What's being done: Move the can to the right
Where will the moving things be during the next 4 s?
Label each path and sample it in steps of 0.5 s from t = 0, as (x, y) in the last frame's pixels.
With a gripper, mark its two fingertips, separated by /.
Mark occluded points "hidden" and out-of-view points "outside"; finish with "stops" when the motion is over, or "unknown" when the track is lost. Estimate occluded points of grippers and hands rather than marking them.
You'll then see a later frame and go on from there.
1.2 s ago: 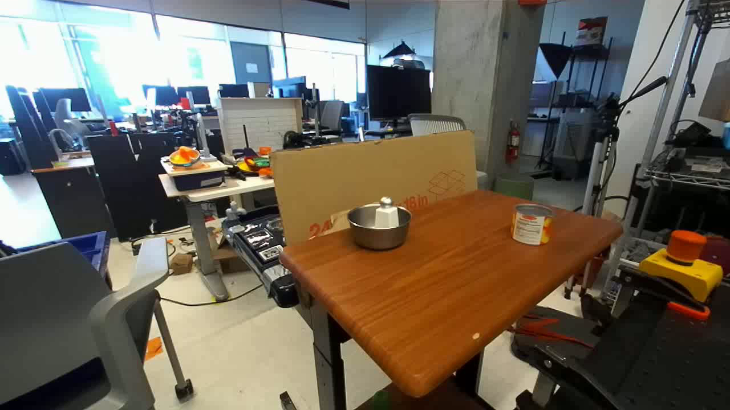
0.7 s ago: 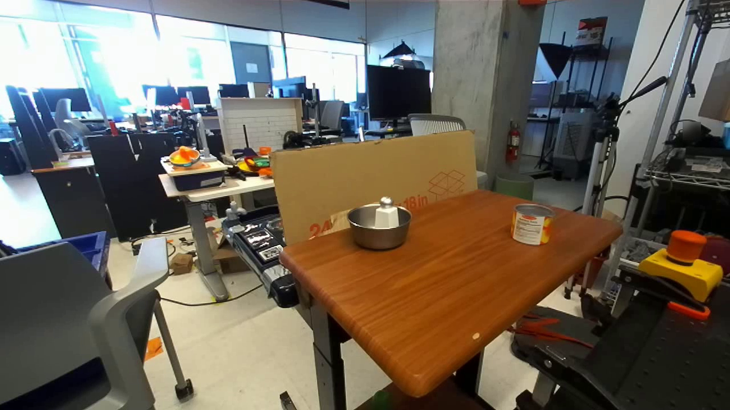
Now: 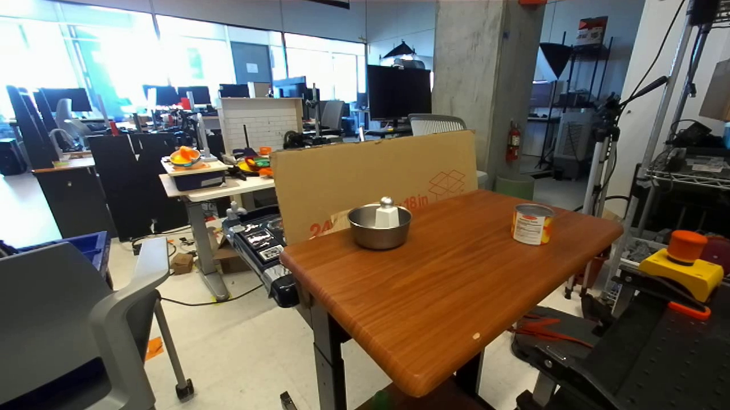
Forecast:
tin can with yellow and white label: (532, 224) (532, 224) (532, 224) (532, 224) (532, 224) (533, 224) (541, 222) (555, 213) (555, 213)
black robot gripper: outside (556, 110)/(597, 115) (510, 167)/(547, 169) (494, 199)/(532, 198) (486, 218)/(524, 215) (487, 225)/(525, 221) (507, 219)/(546, 215) (545, 208)/(587, 205) (543, 202)/(584, 196)

